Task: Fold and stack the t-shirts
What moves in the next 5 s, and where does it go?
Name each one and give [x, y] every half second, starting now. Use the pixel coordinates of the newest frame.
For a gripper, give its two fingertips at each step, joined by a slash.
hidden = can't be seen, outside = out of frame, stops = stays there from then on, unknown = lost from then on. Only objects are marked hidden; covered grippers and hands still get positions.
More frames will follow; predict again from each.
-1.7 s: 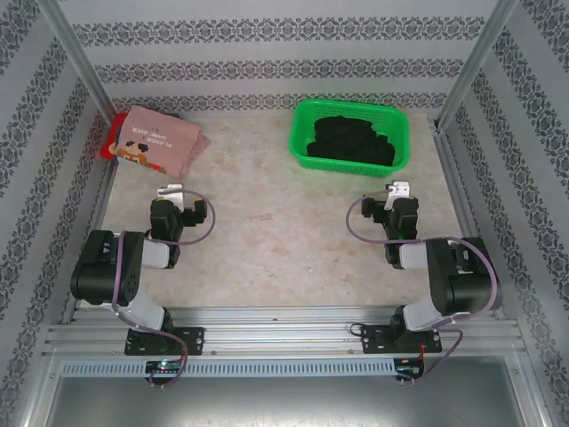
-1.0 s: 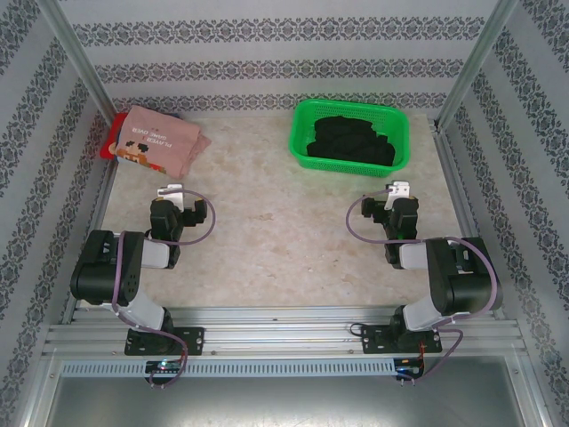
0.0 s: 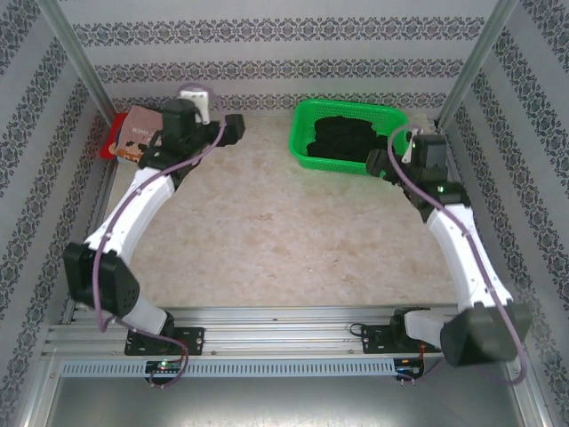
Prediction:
black t-shirt: [349, 141] [349, 141] [349, 141] [350, 141] [350, 142] [345, 138] [323, 125] [274, 101] [206, 170] [233, 176] [263, 171]
green plastic basket: [349, 137] [349, 137] [349, 137] [350, 137] [351, 138] [350, 139] [350, 139] [350, 138] [374, 152] [422, 159] [438, 147]
robot's left gripper: [206, 119]/[238, 119] [285, 123]/[311, 125] [320, 140]/[341, 140] [318, 142]/[339, 141] [333, 145]/[341, 145] [337, 136]/[337, 136] [336, 83]/[336, 83] [251, 17]/[252, 18] [197, 83]/[197, 83] [231, 103]/[231, 103] [250, 125]/[251, 125]
robot's right gripper: [375, 159]/[407, 169] [367, 152]/[394, 167] [383, 157]/[406, 175] [380, 159]/[402, 178] [376, 164]/[397, 183] [387, 167]/[406, 188] [388, 154]/[404, 175] [391, 159]/[397, 169] [402, 191]/[403, 195] [421, 209]/[419, 214] [421, 197]/[418, 201]

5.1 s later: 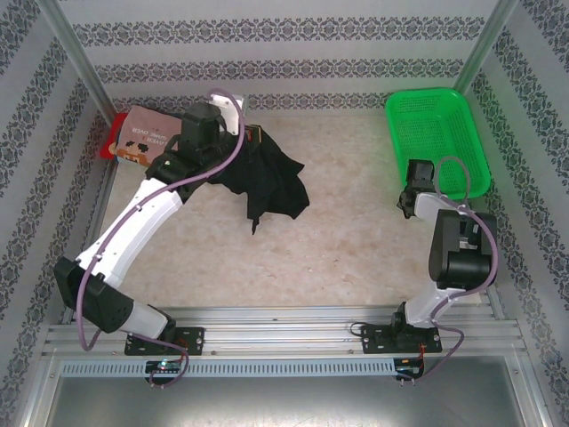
black t-shirt: [264, 175] [269, 181] [267, 189] [260, 199] [248, 209] [244, 213] [244, 213] [246, 211] [257, 203] [269, 200] [272, 208]
robot's left gripper: [257, 130]/[258, 130] [271, 143]/[271, 143] [270, 144]/[270, 144] [229, 201]/[229, 200] [192, 222]/[192, 222] [177, 237]/[195, 218] [178, 276]/[195, 261] [192, 273]/[201, 267] [195, 221]/[195, 220] [193, 216]/[193, 216] [185, 240]/[186, 240]
robot's right gripper: [421, 192]/[415, 199] [403, 175]/[396, 198] [303, 203]/[318, 216] [300, 209]/[315, 219] [303, 224]/[320, 233] [275, 241]/[294, 245] [260, 244]/[278, 245] [265, 240]/[268, 240] [287, 206]/[287, 206] [313, 205]/[314, 205] [340, 229]/[341, 230]

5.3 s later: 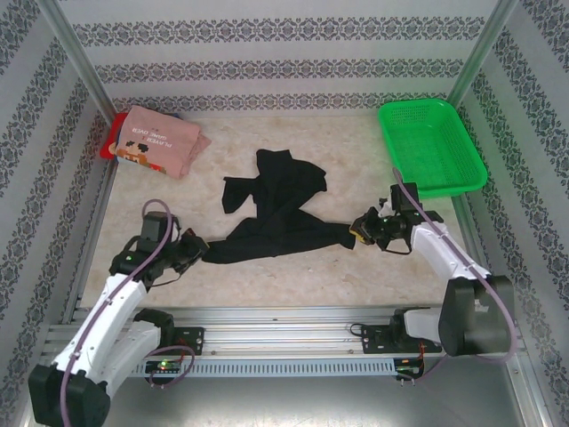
black t-shirt: [278, 213] [290, 214] [301, 215] [307, 215] [309, 214] [309, 214] [299, 214] [283, 213] [266, 212] [265, 209] [264, 207]
robot's left gripper: [206, 247]/[206, 247] [260, 249]/[261, 249] [286, 227]/[297, 220] [236, 213]/[250, 204] [239, 220]/[252, 212] [250, 215]/[257, 212] [228, 186]/[228, 186] [208, 181]/[208, 180] [188, 226]/[203, 219] [179, 212]/[200, 198] [193, 202]/[205, 189]
robot's right gripper: [351, 230]/[352, 232] [373, 198]/[374, 200] [376, 176]/[390, 187] [290, 268]/[308, 270] [273, 285]/[290, 283] [292, 284]/[294, 283] [328, 258]/[329, 258] [277, 281]/[296, 277] [290, 280]/[291, 280] [310, 266]/[311, 266] [313, 270]/[314, 270]

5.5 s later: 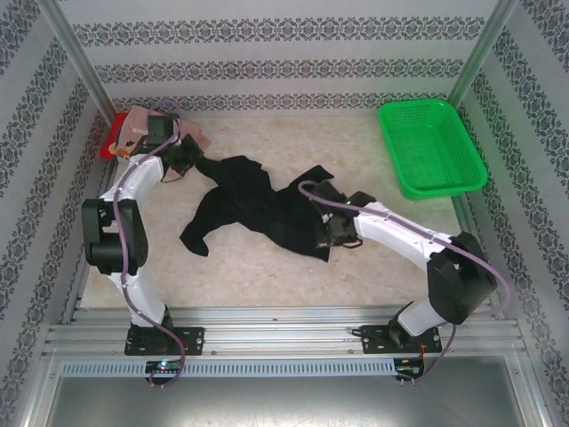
black t-shirt: [263, 205] [272, 169] [281, 133] [290, 161] [292, 214] [292, 213] [294, 215] [296, 217] [297, 216] [296, 212] [294, 210]
robot's left gripper: [200, 155]/[200, 155] [192, 76]/[192, 75] outside [190, 141]/[190, 141] [195, 242]/[196, 241] [197, 251]/[197, 251] [198, 252]/[198, 251] [198, 237]/[198, 237] [199, 220]/[199, 220] [218, 219]/[218, 219] [217, 230]/[218, 230]
robot's right gripper: [327, 241]/[328, 241] [358, 157]/[359, 157] [382, 92]/[382, 92] [375, 177]/[375, 177] [362, 251]/[362, 251] [344, 225]/[353, 228] [361, 241]/[375, 254] [364, 270]/[378, 281] [364, 253]/[365, 253] [386, 214]/[387, 214] [330, 232]/[331, 232]

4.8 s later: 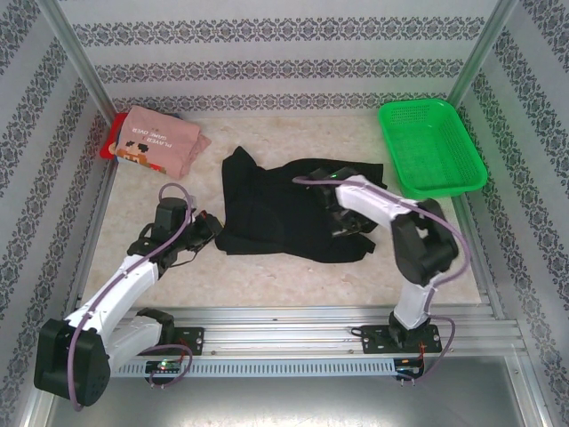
robot's left gripper: [221, 225]/[222, 225] [214, 238]/[214, 238] [214, 242]/[214, 241] [213, 245]/[214, 245] [213, 244]/[213, 244] [213, 246]/[213, 245] [212, 246]/[213, 246] [212, 249]/[213, 249] [204, 254]/[220, 242] [214, 255]/[218, 252] [227, 202]/[228, 202]
robot's right gripper: [353, 230]/[353, 230] [305, 238]/[313, 236] [301, 241]/[320, 242] [320, 263]/[334, 273] [316, 254]/[326, 264] [316, 257]/[325, 266] [318, 258]/[322, 264] [331, 257]/[331, 258] [363, 250]/[364, 250] [388, 241]/[388, 242] [388, 243]/[388, 244]

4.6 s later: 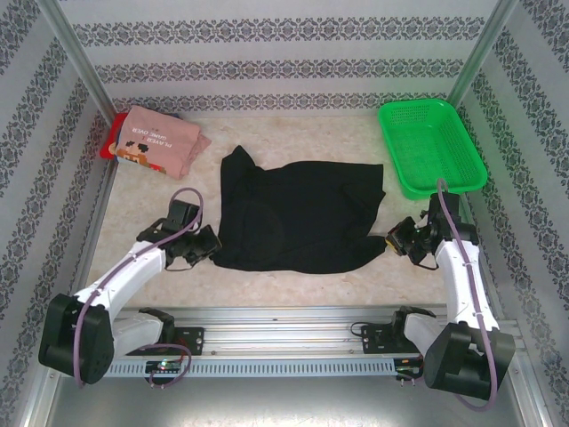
black t-shirt: [297, 215] [305, 208] [313, 209] [310, 208] [303, 212] [296, 216] [290, 219] [290, 219] [289, 216] [285, 199] [280, 177]
robot's left gripper: [217, 247]/[218, 246] [233, 201]/[234, 201] [268, 195]/[270, 195] [231, 201]/[233, 201] [181, 257]/[196, 242] [180, 262]/[195, 244] [195, 256]/[207, 246] [203, 253]/[204, 253] [192, 241]/[192, 241] [187, 180]/[188, 180] [196, 111]/[196, 111]
robot's right gripper: [388, 241]/[388, 242] [389, 243]/[389, 243] [397, 240]/[397, 241] [397, 241]/[397, 241] [395, 238]/[396, 239] [394, 238]/[395, 239] [394, 239]/[394, 239] [394, 239]/[394, 239] [394, 238]/[394, 239] [395, 216]/[395, 217] [409, 159]/[410, 159]

